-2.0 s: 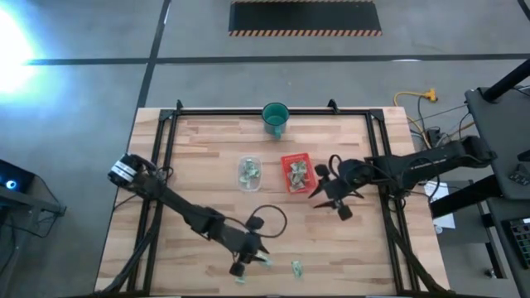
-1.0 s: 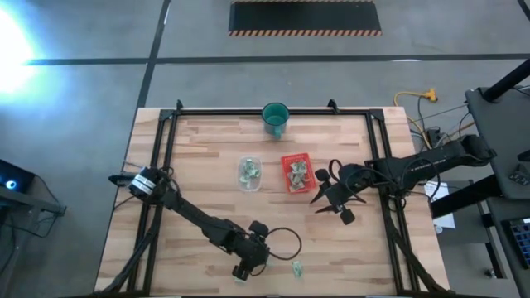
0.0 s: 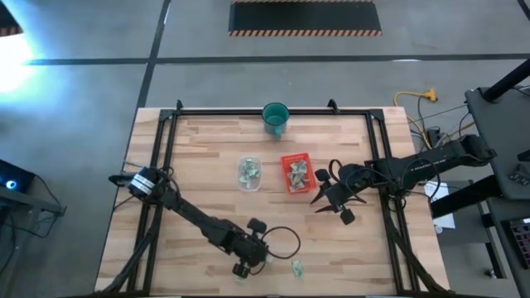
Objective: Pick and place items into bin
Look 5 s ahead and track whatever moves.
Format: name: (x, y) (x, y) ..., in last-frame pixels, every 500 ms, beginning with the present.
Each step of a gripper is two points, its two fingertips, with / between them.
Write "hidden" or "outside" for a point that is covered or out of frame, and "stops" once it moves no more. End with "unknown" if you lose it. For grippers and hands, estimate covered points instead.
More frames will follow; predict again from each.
green candy packet: (266, 257) (265, 249) hidden hidden hidden (251, 174) stops
robot's left gripper: (263, 251)/(262, 253) (265, 245)/(265, 245) (254, 198)/(254, 198) (245, 170)/(245, 170) (247, 171)/(249, 176) (252, 187)/(253, 194) (251, 200)/(252, 206) (247, 209)/(248, 216) (247, 216)/(248, 223) stops
robot's right gripper: (315, 212)/(311, 205) (314, 212)/(311, 205) (314, 211)/(311, 205) (314, 211)/(311, 206) (314, 211)/(312, 207) (313, 238)/(309, 234) (307, 259)/(302, 256) (305, 264)/(301, 260) (304, 274)/(299, 269) (302, 278)/(296, 273) (299, 275)/(299, 275)

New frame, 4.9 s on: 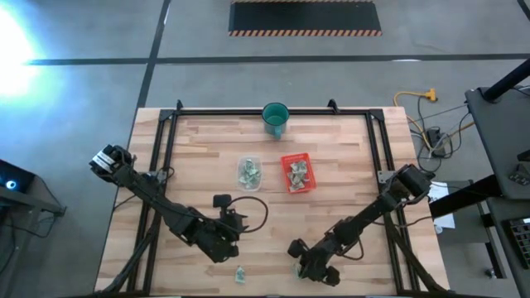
green candy packet: (299, 269) (298, 254) (298, 216) hidden hidden (298, 169) stops
robot's left gripper: (247, 216)/(249, 223) (247, 216)/(248, 223) (247, 216)/(248, 223) (247, 216)/(248, 223) (248, 216)/(249, 224) (245, 245)/(244, 252) (241, 265)/(240, 272) stops
robot's right gripper: (300, 276)/(298, 274) (296, 266)/(296, 266) (295, 225)/(295, 225) (297, 181)/(297, 181) (295, 170)/(295, 167) (293, 192)/(292, 184) (291, 216)/(289, 208) (297, 229)/(294, 221) stops

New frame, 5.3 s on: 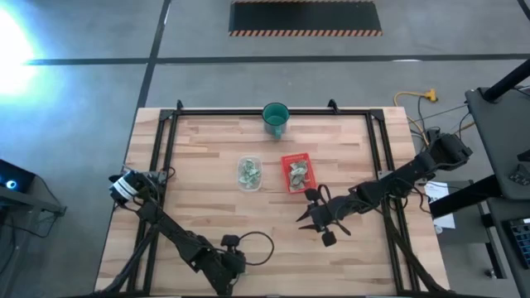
green candy packet: (238, 274) (234, 275) hidden hidden (249, 175) stops
robot's left gripper: (243, 270)/(243, 272) (243, 270)/(243, 271) (252, 234)/(252, 234) (257, 195)/(257, 196) (255, 165)/(255, 166) (250, 163)/(252, 169) (254, 170)/(255, 179) (238, 176)/(239, 185) (227, 177)/(228, 186) (221, 174)/(222, 184) (216, 178)/(216, 189)
robot's right gripper: (298, 228)/(297, 222) (298, 227)/(297, 222) (298, 227)/(296, 223) (298, 227)/(296, 223) (299, 227)/(297, 223) (298, 227)/(297, 223) (297, 208)/(297, 204) (309, 192)/(308, 188) (317, 175)/(317, 171) (325, 172)/(325, 168) (336, 170)/(335, 166)

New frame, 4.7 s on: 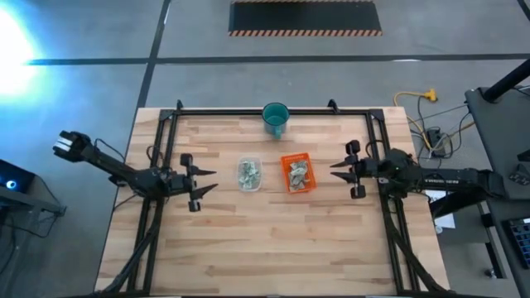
robot's left gripper: (217, 173)/(218, 183) (217, 177)/(217, 187) (216, 177)/(215, 187) (206, 179)/(205, 190) (209, 181)/(207, 191) (211, 180)/(209, 189) (210, 179)/(209, 189) (211, 181)/(209, 190) (212, 181)/(210, 191) (212, 181)/(210, 191) (213, 176)/(212, 185)
robot's right gripper: (329, 172)/(329, 167) (336, 175)/(336, 171) (339, 177)/(339, 172) (340, 177)/(340, 173) (338, 179)/(337, 175) stops

